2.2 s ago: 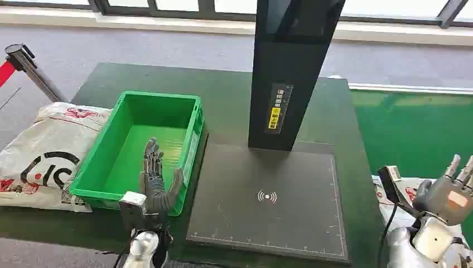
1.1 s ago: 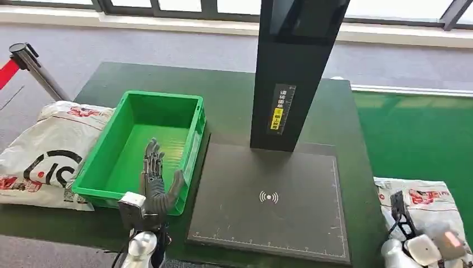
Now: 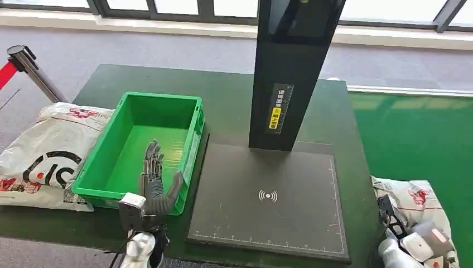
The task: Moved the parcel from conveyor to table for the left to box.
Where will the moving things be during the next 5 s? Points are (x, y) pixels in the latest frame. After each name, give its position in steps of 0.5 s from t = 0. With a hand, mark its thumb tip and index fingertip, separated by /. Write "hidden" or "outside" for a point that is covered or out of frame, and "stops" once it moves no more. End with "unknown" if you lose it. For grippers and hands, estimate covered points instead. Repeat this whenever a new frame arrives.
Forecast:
white plastic mailer parcel: (414, 224) (411, 224) (417, 197) (424, 143) (379, 149) (299, 211) (299, 210) (298, 210) (297, 211) (296, 212) (294, 216)
left robot hand: (179, 172)/(155, 140) (178, 173)/(154, 141) (177, 172)/(153, 140) (176, 169)/(151, 139) (175, 166)/(151, 137) (175, 166)/(150, 136) (176, 165)/(152, 136) (194, 160)/(172, 129) (238, 149)/(221, 112) (267, 154)/(256, 116) (275, 182)/(271, 151)
right robot hand: (421, 225)/(448, 238) (418, 222)/(440, 226) (420, 200)/(441, 199) (423, 162)/(444, 162) (375, 145)/(394, 149) (287, 150)/(304, 140) (281, 159)/(294, 147) (293, 158)/(309, 142) (332, 142)/(362, 118) (358, 132)/(400, 105) (363, 129)/(414, 108)

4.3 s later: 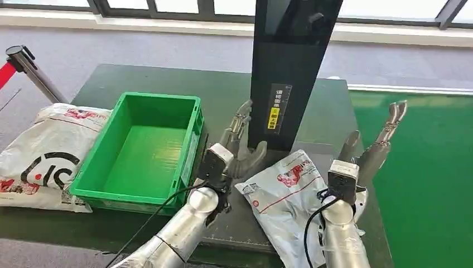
white plastic mailer parcel: (296, 211) (295, 215) (293, 218) (285, 213) (251, 173) (218, 132) (169, 122) (123, 132) (128, 144) (129, 147) (136, 143)
left robot hand: (264, 143)/(250, 101) (272, 171)/(265, 137) (280, 199)/(280, 173) (279, 215)/(283, 194) (240, 179)/(237, 157) (200, 144)/(191, 120) (153, 133)/(140, 113) (110, 134)/(94, 123) (104, 119)/(82, 114) (101, 115)/(71, 117) (97, 144)/(65, 135)
right robot hand: (356, 133)/(394, 104) (361, 130)/(408, 107) (367, 128)/(423, 109) (371, 128)/(434, 114) (371, 137)/(431, 124) (371, 147)/(428, 134) (372, 154)/(427, 142) (372, 159)/(428, 147) (372, 159)/(429, 147) (369, 156)/(424, 142) (392, 154)/(419, 127)

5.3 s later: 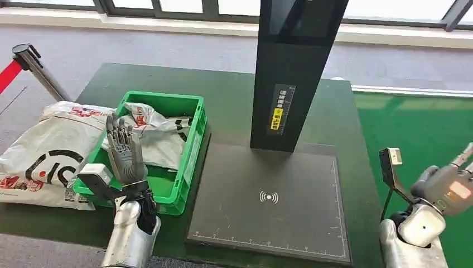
white plastic mailer parcel: hidden hidden hidden (468, 202) (467, 204) (465, 207) (463, 210) (460, 214) (457, 217) (455, 220) (453, 222)
left robot hand: (136, 135)/(112, 115) (135, 144)/(104, 120) (135, 152)/(106, 125) (138, 155)/(109, 128) (140, 157)/(112, 131) (142, 159)/(115, 133) (144, 161)/(118, 135) (148, 162)/(123, 138) (151, 164)/(126, 140) stops
right robot hand: (433, 168)/(472, 144) (421, 173)/(447, 145) (438, 195)/(472, 175) (428, 216)/(462, 200) (425, 227)/(459, 214) (427, 230)/(461, 218) (429, 233)/(464, 222) (434, 237)/(468, 227) (440, 239)/(472, 231) stops

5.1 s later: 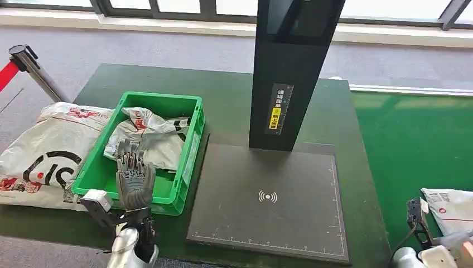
white plastic mailer parcel: (452, 223) (450, 224) (447, 225) (443, 226) (444, 226) (446, 222) (403, 167) (358, 157) (360, 158) (356, 156) (352, 155)
right robot hand: (438, 240)/(472, 232) (435, 241)/(470, 234) (432, 240)/(465, 235) (429, 238)/(461, 238) (427, 237)/(457, 237) (430, 230)/(457, 227) (422, 159)/(440, 156) (428, 140)/(445, 142) (341, 149)/(358, 142) (344, 157)/(361, 149) (348, 165)/(364, 156)

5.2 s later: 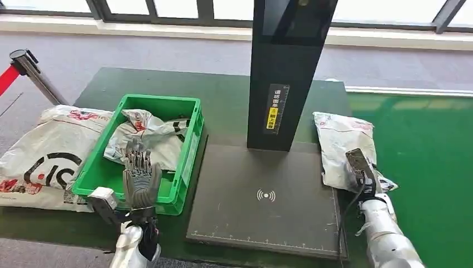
white plastic mailer parcel: (350, 154) (348, 153) (349, 153) (344, 141) (333, 129) (321, 134) (296, 152) (271, 170) (266, 175) (269, 172) (277, 163)
large white plastic mailer parcel: hidden hidden hidden hidden hidden (470, 199) (468, 205) (466, 210) (464, 215) (462, 220) (459, 225)
right robot hand: (350, 169)/(366, 158) (345, 170)/(367, 160) (347, 172)/(367, 161) (349, 159)/(365, 147) (338, 146)/(353, 134) (317, 154)/(332, 141) (286, 169)/(299, 151) (255, 184)/(266, 160) (251, 184)/(261, 160) (261, 166)/(273, 149) (273, 151)/(285, 129)

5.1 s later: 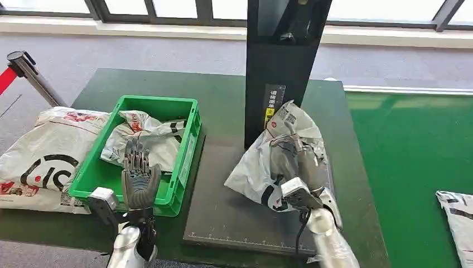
white plastic mailer parcel: (279, 161) (283, 158) (274, 170) (266, 181) (266, 181) (266, 181) (263, 177) (263, 174) (259, 171) (249, 169) (244, 170)
large white plastic mailer parcel: (459, 226) (456, 228) (454, 230) (452, 230) (449, 230) (446, 230) (443, 230) (440, 231) (437, 231) (435, 231) (433, 232)
left robot hand: (157, 164)/(134, 138) (160, 163)/(137, 137) (163, 160)/(142, 134) (166, 156)/(145, 131) (190, 150)/(169, 121) (272, 149)/(270, 111) (284, 205)/(298, 176) (293, 233)/(308, 211) (289, 221)/(294, 200) (292, 214)/(297, 180) (310, 210)/(315, 155)
right robot hand: (275, 148)/(287, 124) (293, 154)/(290, 120) (290, 170)/(275, 125) (295, 175)/(284, 124) (341, 142)/(379, 103) (355, 129)/(412, 108) (368, 129)/(423, 111) (375, 128)/(429, 113) (372, 129)/(426, 113) (373, 133)/(426, 118) (377, 138)/(431, 125)

